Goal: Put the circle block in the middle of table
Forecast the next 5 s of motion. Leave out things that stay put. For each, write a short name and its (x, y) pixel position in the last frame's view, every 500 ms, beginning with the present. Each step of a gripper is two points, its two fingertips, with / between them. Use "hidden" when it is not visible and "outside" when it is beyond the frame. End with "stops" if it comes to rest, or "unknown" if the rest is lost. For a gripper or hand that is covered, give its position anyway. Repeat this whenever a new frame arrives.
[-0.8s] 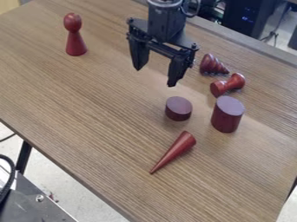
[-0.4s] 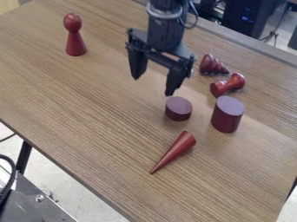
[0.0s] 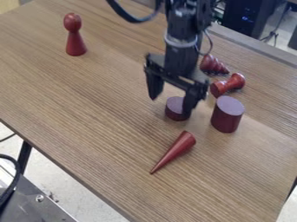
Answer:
flat maroon round block: (179, 108) (177, 107) (171, 101) (158, 78) (139, 65) (118, 58) (98, 51) (93, 59) (90, 65) stops
robot gripper: (153, 99)/(186, 115) (157, 108)/(186, 120) (152, 106)/(182, 117) (139, 83)/(171, 93) (121, 72)/(152, 79) (102, 65)/(132, 70) (83, 59)/(112, 61) (79, 68)/(108, 67) (76, 74)/(106, 72) (89, 44)/(123, 48) (111, 13)/(148, 22)

